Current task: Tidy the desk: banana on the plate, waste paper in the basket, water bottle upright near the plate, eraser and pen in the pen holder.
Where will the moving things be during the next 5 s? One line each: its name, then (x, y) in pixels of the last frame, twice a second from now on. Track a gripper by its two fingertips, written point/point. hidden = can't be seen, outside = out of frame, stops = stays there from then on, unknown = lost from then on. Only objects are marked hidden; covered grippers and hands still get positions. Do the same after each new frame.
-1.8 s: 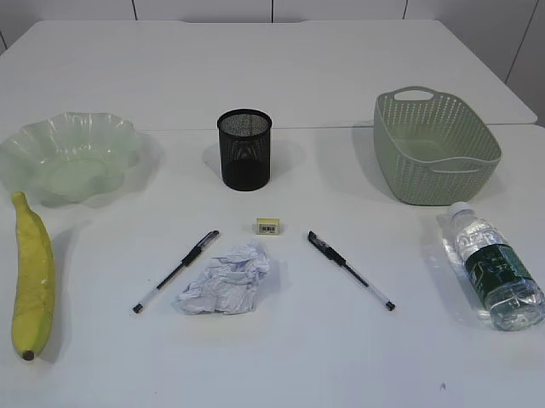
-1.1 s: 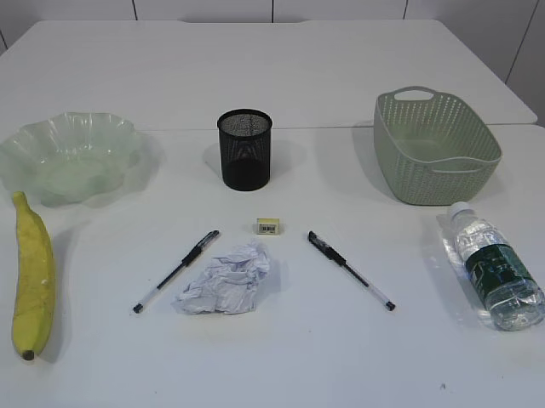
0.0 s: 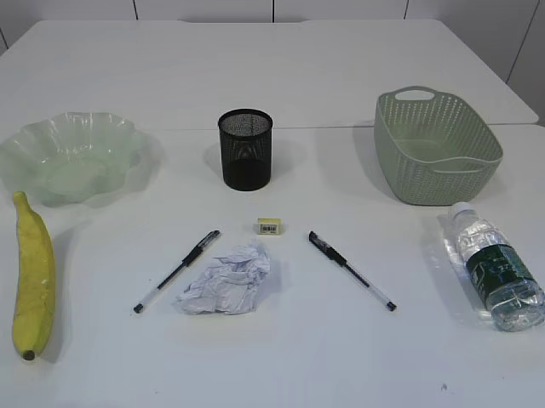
yellow banana: (34, 277) (34, 277) (34, 277) (34, 277) (34, 277) (34, 277) (34, 277) (34, 277) (35, 277) (34, 277) (30, 265)
robot's left gripper: outside outside outside outside outside/(9, 209) outside/(37, 243) (10, 274)/(47, 261) (14, 268)/(51, 255) (16, 275)/(52, 263) (24, 275)/(51, 266) (16, 267)/(44, 258)
robot's right gripper: outside outside outside outside outside outside (536, 207)/outside (532, 210)/outside stops

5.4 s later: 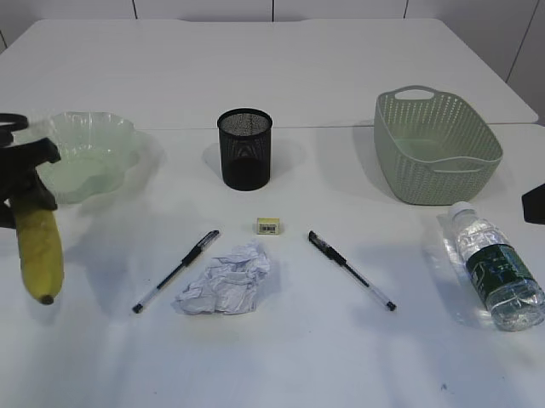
yellow banana: (35, 220) (53, 134) (62, 91) (65, 119) (67, 132) (70, 136) (67, 144) (63, 152) (60, 160) stops
robot's left gripper: (21, 221)/(48, 207) (46, 105)/(65, 87) (55, 83)/(70, 65) (55, 118)/(67, 101) (57, 134)/(69, 117) (58, 136)/(71, 116) (59, 140)/(74, 118) (31, 110)/(57, 93) (18, 135)/(49, 132) outside/(13, 188) outside
robot's right gripper: (531, 210)/outside (531, 211)/outside (531, 211)/outside (526, 209)/outside (523, 208)/outside (523, 208)/outside (524, 214)/outside (525, 221)/outside (529, 250)/outside (531, 255)/outside (525, 211)/outside

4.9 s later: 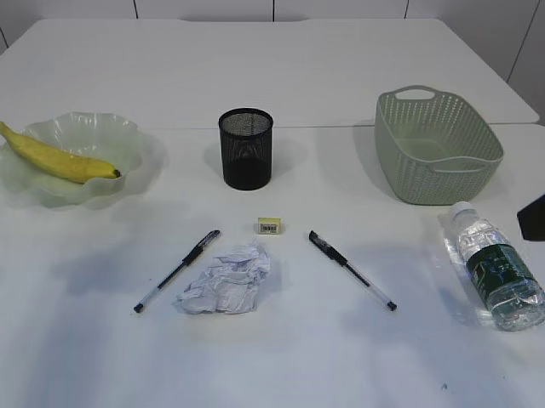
crumpled white paper: (226, 282) (226, 282) (226, 282) (226, 282) (226, 283) (226, 284) (226, 285) (219, 285) (209, 285) (226, 270) (264, 233)
robot's right gripper: (529, 229)/outside (450, 220)/(490, 205) (329, 195)/(366, 179) (275, 223)/(315, 220) (243, 239)/(285, 246) (232, 258)/(273, 269) (226, 260)/(265, 271) (238, 267)/(248, 271) (242, 277)/(242, 277) (255, 261)/(255, 261) (297, 224)/(297, 224)

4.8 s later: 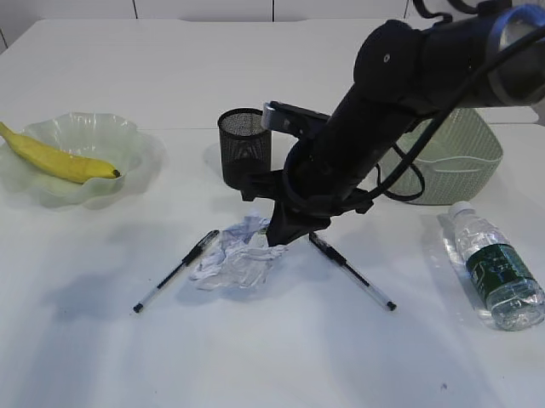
crumpled white paper: (239, 255) (302, 199) (365, 143) (428, 87) (433, 102) (427, 136) (436, 142) (452, 158) stops
robot's right gripper: (274, 240)/(274, 240) (350, 188)/(350, 188) (423, 122)/(423, 122) (465, 80)/(465, 80) (464, 96)/(464, 96) (453, 129)/(453, 129) (447, 130)/(458, 130) (454, 130)/(481, 131) (484, 108)/(514, 106) (499, 164)/(529, 162) (492, 191)/(525, 188)

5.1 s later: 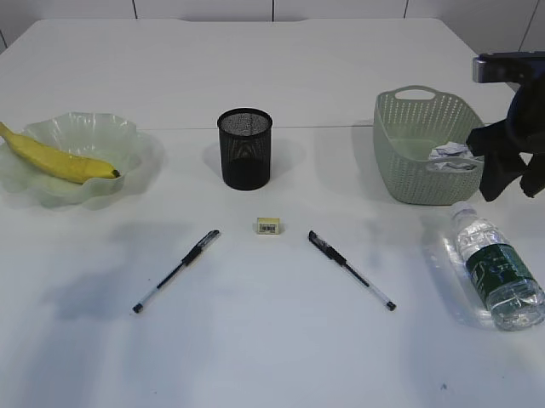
water bottle with green label: (496, 269) (496, 269) (496, 269) (495, 269) (495, 270) (499, 268) (492, 246) (440, 232) (389, 217) (324, 124) (268, 132)
robot's right gripper: (487, 195)/(523, 192) (463, 214)/(508, 208) (454, 235)/(498, 228) (447, 249)/(489, 243) (450, 248)/(485, 242) (458, 247)/(488, 243) (465, 212)/(498, 210) (449, 197)/(482, 191) (340, 167)/(362, 168) (289, 60)/(302, 63) (237, 68)/(245, 55)

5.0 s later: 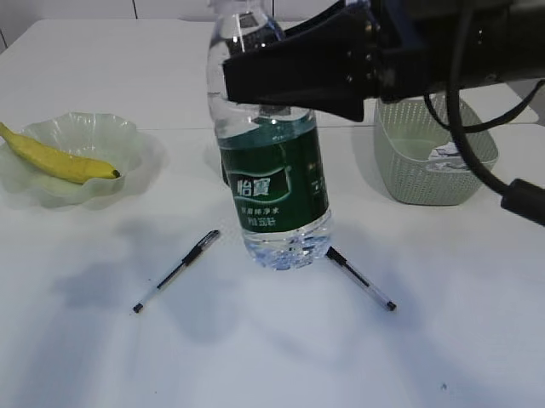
water bottle with green label: (268, 132) (261, 118) (261, 117) (261, 116) (262, 115) (262, 113) (264, 113) (264, 111) (256, 107) (232, 118) (215, 126)
robot's left gripper: outside outside outside (19, 159)/(55, 162) (39, 95)/(75, 96) (160, 117)/(185, 123) (209, 144)/(226, 158) (229, 150)/(237, 168) (223, 126)/(236, 143) (234, 132)/(247, 151) (235, 131)/(246, 148)
robot's right gripper: (237, 68)/(245, 55) (227, 52)/(236, 41) (227, 52)/(236, 41) (227, 52)/(237, 40) (228, 52)/(238, 40) (228, 52)/(239, 40) (228, 52)/(239, 40) (229, 55)/(240, 43) (225, 40)/(236, 30) (185, 53)/(198, 37) (166, 57)/(181, 40)

